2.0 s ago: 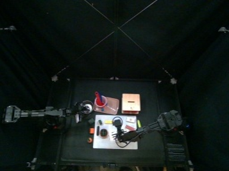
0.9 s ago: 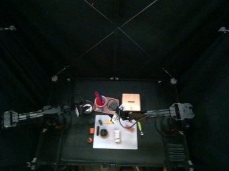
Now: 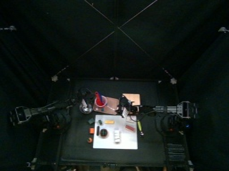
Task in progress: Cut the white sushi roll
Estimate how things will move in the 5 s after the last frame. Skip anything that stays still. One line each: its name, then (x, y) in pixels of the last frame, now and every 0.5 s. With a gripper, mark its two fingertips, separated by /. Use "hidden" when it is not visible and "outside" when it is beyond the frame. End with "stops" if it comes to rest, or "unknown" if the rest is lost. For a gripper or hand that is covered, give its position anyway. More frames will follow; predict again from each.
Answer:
red plastic knife: (99, 99) (100, 99) (99, 99) (99, 99) (99, 100) (100, 100) (99, 98) (98, 99) (102, 103) (105, 107) (107, 108)
robot's left gripper: (93, 93)/(96, 99) (96, 92)/(100, 98) (95, 90)/(98, 96) (96, 91)/(99, 97) (97, 92)/(99, 96) (98, 94)/(99, 96) (95, 92)/(96, 94) (92, 94)/(93, 97) (93, 100)/(94, 102) (99, 103)/(99, 105) (101, 104)/(102, 106)
robot's right gripper: (115, 112)/(118, 106) (117, 113)/(120, 107) (117, 113)/(120, 107) (118, 113)/(121, 107) (118, 113)/(121, 108) (118, 113)/(121, 108) (117, 113)/(120, 107) (115, 111)/(117, 104) (111, 108)/(113, 101) (108, 109)/(109, 101) (106, 108)/(106, 101)

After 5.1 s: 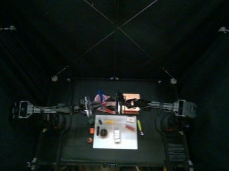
red plastic knife: (107, 108) (108, 108) (109, 108) (109, 107) (111, 104) (112, 98) (111, 96) (109, 96) (112, 94) (111, 92) (109, 90)
robot's left gripper: (102, 104)/(102, 107) (101, 104)/(102, 106) (101, 103)/(102, 106) (101, 102)/(102, 107) (100, 103)/(101, 108) (104, 104)/(105, 111) (104, 103)/(106, 111) (105, 102)/(108, 109) (107, 102)/(109, 110) (111, 98)/(115, 105) (110, 97)/(116, 103)
robot's right gripper: (106, 108)/(106, 101) (105, 106)/(105, 102) (105, 105)/(105, 104) (107, 105)/(107, 104) (109, 102)/(109, 101) (111, 92)/(111, 92) (111, 90)/(111, 89) (111, 89)/(111, 89) (113, 87)/(113, 87) (111, 85)/(111, 85) (109, 83)/(109, 83)

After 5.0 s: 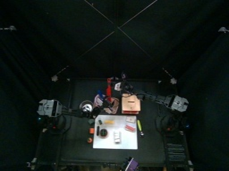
red plastic knife: (109, 90) (108, 89) (108, 89) (107, 88) (108, 90) (111, 94) (113, 99) (114, 101) (114, 104) (114, 106) (113, 107)
robot's left gripper: (110, 97)/(116, 103) (108, 96)/(114, 101) (108, 96)/(113, 100) (109, 97)/(112, 99) (109, 101)/(113, 104) (105, 102)/(110, 108) (106, 105)/(109, 113) (110, 107)/(111, 115) (112, 106)/(114, 113) (113, 107)/(114, 110) (111, 108)/(112, 110)
robot's right gripper: (109, 83)/(109, 83) (109, 82)/(109, 82) (108, 82)/(109, 82) (108, 82)/(108, 82) (108, 83)/(109, 83) (111, 88)/(111, 88) (115, 95)/(115, 94) (115, 100)/(115, 100) stops

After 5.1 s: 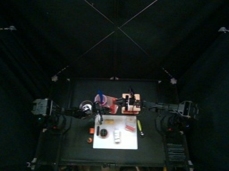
red plastic knife: (113, 107) (112, 108) (113, 108) (112, 110) (112, 111) (111, 112) (111, 113) (110, 114) (110, 114) (110, 113) (110, 112)
robot's left gripper: (111, 108)/(111, 110) (110, 109)/(110, 111) (110, 110)/(110, 112) (110, 112)/(110, 113) (109, 112)/(109, 112) (109, 114)/(109, 114) (108, 115)/(108, 115) (108, 116)/(107, 116) (107, 116)/(107, 116) (107, 116)/(106, 116) (108, 112)/(106, 112)
robot's right gripper: (115, 102)/(115, 101) (117, 106)/(118, 102) (119, 110)/(121, 106) (120, 112)/(122, 107) (120, 112)/(121, 106) (117, 110)/(118, 103) (116, 110)/(117, 103) (113, 110)/(114, 103) (113, 108)/(114, 106) stops

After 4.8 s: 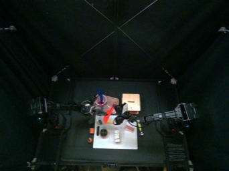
robot's left gripper: (108, 114)/(106, 114) (107, 108)/(105, 110) (105, 105)/(104, 110) (102, 105)/(101, 111) (102, 107)/(101, 113) (102, 106)/(101, 113) (102, 106)/(101, 113) (104, 106)/(103, 114) (105, 110)/(104, 117) (108, 109)/(107, 116) (109, 111)/(108, 114)
robot's right gripper: (114, 107)/(114, 107) (115, 109)/(115, 109) (117, 113)/(117, 113) (119, 115)/(119, 115) (120, 114)/(120, 114) (120, 115)/(120, 115) (120, 115)/(120, 115) (119, 117)/(119, 117) (120, 118)/(120, 118) (120, 120)/(120, 120) (120, 120)/(120, 120)

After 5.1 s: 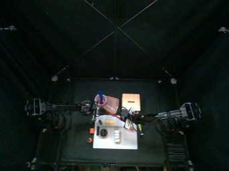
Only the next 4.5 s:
red plastic knife: (112, 115) (112, 114) (112, 112) (111, 104) (111, 104) (111, 104) (111, 108) (111, 108) (112, 110) (112, 111)
robot's left gripper: (109, 111)/(108, 114) (107, 110)/(107, 112) (105, 108)/(105, 110) (103, 105)/(103, 107) (103, 104)/(103, 106) (103, 104)/(103, 106) (103, 108)/(103, 110) stops
robot's right gripper: (120, 120)/(120, 120) (120, 119)/(120, 119) (121, 117)/(121, 117) (124, 114)/(125, 110) (125, 112)/(128, 106) (123, 111)/(125, 104) (122, 109)/(124, 102) (120, 112)/(122, 105) (121, 110)/(121, 108) (122, 111)/(122, 111)

